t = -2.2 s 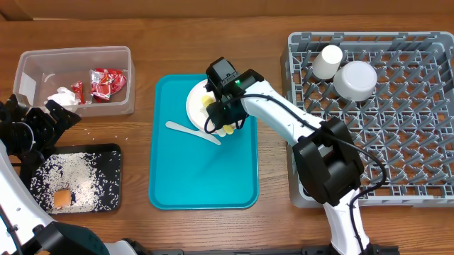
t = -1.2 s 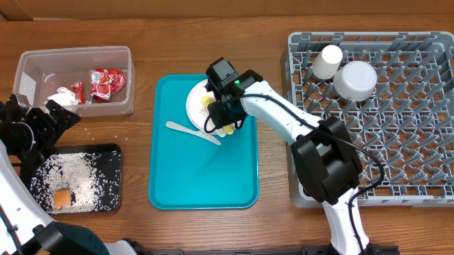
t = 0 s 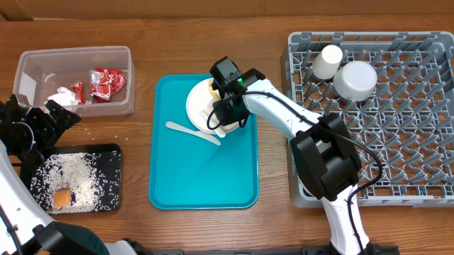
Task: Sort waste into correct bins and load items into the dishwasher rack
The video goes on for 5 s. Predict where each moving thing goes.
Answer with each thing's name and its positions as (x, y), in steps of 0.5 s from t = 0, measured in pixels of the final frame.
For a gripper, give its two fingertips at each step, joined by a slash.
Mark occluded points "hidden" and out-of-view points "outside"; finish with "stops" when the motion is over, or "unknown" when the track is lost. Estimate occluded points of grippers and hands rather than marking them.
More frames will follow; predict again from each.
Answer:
yellow plastic spoon: (222, 100) (220, 91) (251, 74) (300, 55) (304, 59) (300, 69) (297, 72) stops
robot's right gripper: (228, 118)/(229, 118) (229, 114)/(230, 113) (258, 79)/(259, 79) (309, 67)/(310, 67) (307, 70)/(308, 70) (291, 73)/(325, 72) (257, 66)/(291, 61) (207, 113)/(230, 101) (209, 129)/(228, 119) (208, 129)/(225, 121) (215, 128)/(219, 126)

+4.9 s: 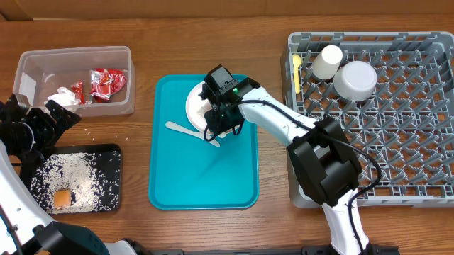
white plastic fork: (211, 123) (216, 113) (263, 77) (311, 41) (306, 57) (302, 72) stops
pale pink plate: (216, 106) (216, 106) (216, 106) (216, 106) (216, 106) (216, 106) (216, 106) (216, 106) (214, 110) (211, 114) (216, 110)
pale plastic knife: (193, 134) (193, 134) (193, 134) (193, 134) (193, 134) (193, 134) (193, 134) (193, 134) (190, 140) (186, 146) (180, 153)
robot's right gripper: (212, 129)/(222, 124) (218, 122)/(218, 121) (253, 72)/(254, 71) (310, 55)/(311, 56) (298, 67)/(316, 67) (280, 62)/(300, 64) (238, 97)/(252, 97) (241, 110)/(255, 112) (236, 112)/(250, 114) (239, 120)/(247, 121) (245, 116)/(245, 116)

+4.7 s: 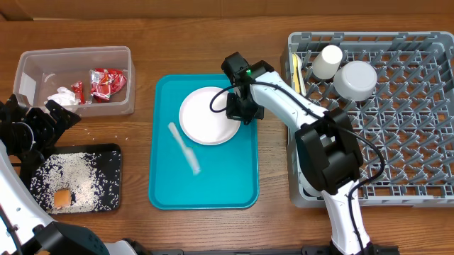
pale pink plate: (210, 115) (220, 107) (264, 66) (331, 56) (406, 100) (394, 131) (387, 137) (383, 142) (380, 147) (377, 151) (376, 153)
pale plastic knife: (185, 149) (176, 156) stops
robot's right gripper: (241, 119)/(242, 119) (253, 106)/(253, 106) (303, 70)/(304, 70) (380, 78)/(380, 78) outside (438, 162)/(438, 162) (423, 158)/(423, 158) (419, 161)/(419, 162) (410, 165)/(411, 166) (405, 162)/(416, 168) (431, 99)/outside

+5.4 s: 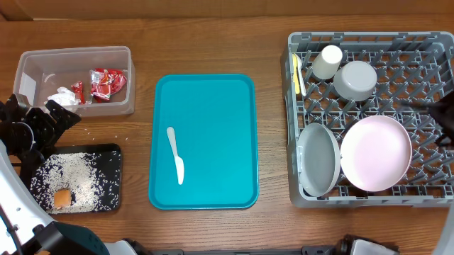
pale pink plate: (376, 153) (376, 153) (376, 153) (376, 153) (370, 158) (366, 160) stops
robot's right gripper: outside (421, 125)/(421, 125) (420, 126)/(420, 126) (423, 142)/(423, 142) (404, 137)/(404, 137) (406, 117)/(410, 120) (340, 82)/(376, 93) (225, 96)/(259, 85) (186, 117)/(220, 111) (166, 151)/(196, 143) (165, 156)/(194, 149)

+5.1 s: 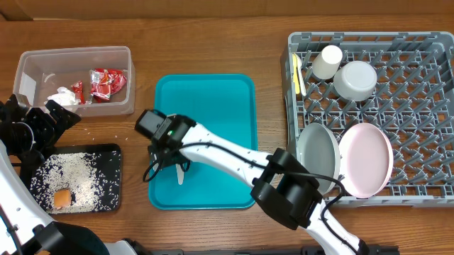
pale plastic knife: (176, 156) (176, 156) (185, 148) (207, 131) (231, 99) (259, 81) (289, 67) (303, 64) (299, 74) stops
robot's right gripper: (162, 160)/(191, 153) (170, 165)/(188, 160) (182, 158)/(188, 157) (209, 136)/(214, 135) (230, 109)/(236, 109) (298, 53)/(305, 53) (309, 60)/(315, 60) (300, 64)/(321, 63) (300, 51)/(338, 55) (330, 49)/(376, 62) (311, 74)/(352, 87)

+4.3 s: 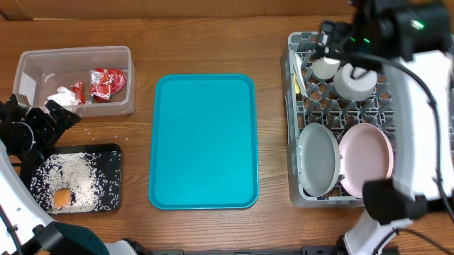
robot's right gripper: (323, 50)/(367, 61) (319, 71)/(363, 84) (309, 77)/(351, 85) (313, 79)/(356, 84) (315, 113)/(352, 112) (305, 147)/(337, 137) (306, 151)/(339, 140) (321, 144)/(356, 143) stops

